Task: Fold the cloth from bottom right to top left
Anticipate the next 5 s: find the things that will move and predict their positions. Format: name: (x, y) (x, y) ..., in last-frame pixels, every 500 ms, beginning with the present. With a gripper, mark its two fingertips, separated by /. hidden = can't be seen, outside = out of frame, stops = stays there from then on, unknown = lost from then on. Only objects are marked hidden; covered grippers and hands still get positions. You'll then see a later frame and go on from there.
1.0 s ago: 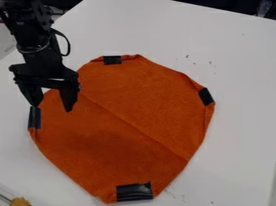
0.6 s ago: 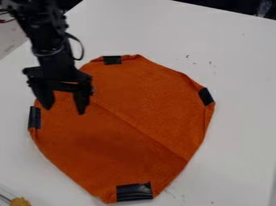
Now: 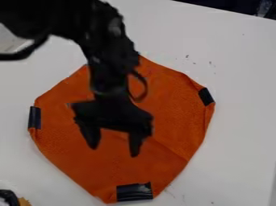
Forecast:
orange cloth with black tape: (122, 125) (122, 125) (122, 125) (122, 125) (122, 125) (122, 125) (122, 125) (123, 121) (124, 118) (125, 106) (125, 100)
black robot gripper: (94, 149)/(134, 157) (108, 204)/(153, 204) (116, 200)/(159, 204) (119, 199)/(162, 204) (122, 200)/(161, 204) (125, 197)/(155, 200) (129, 196)/(152, 198) (137, 186)/(153, 187) (145, 175)/(154, 176) (141, 128)/(147, 129) (136, 103)/(141, 104)

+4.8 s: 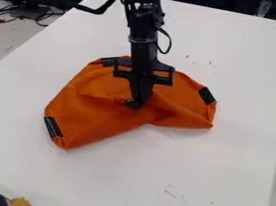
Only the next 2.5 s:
black robot gripper: (137, 104)/(142, 105) (134, 102)/(139, 103) (127, 97)/(142, 100) (120, 82)/(145, 88) (117, 69)/(143, 78) (117, 60)/(145, 70)

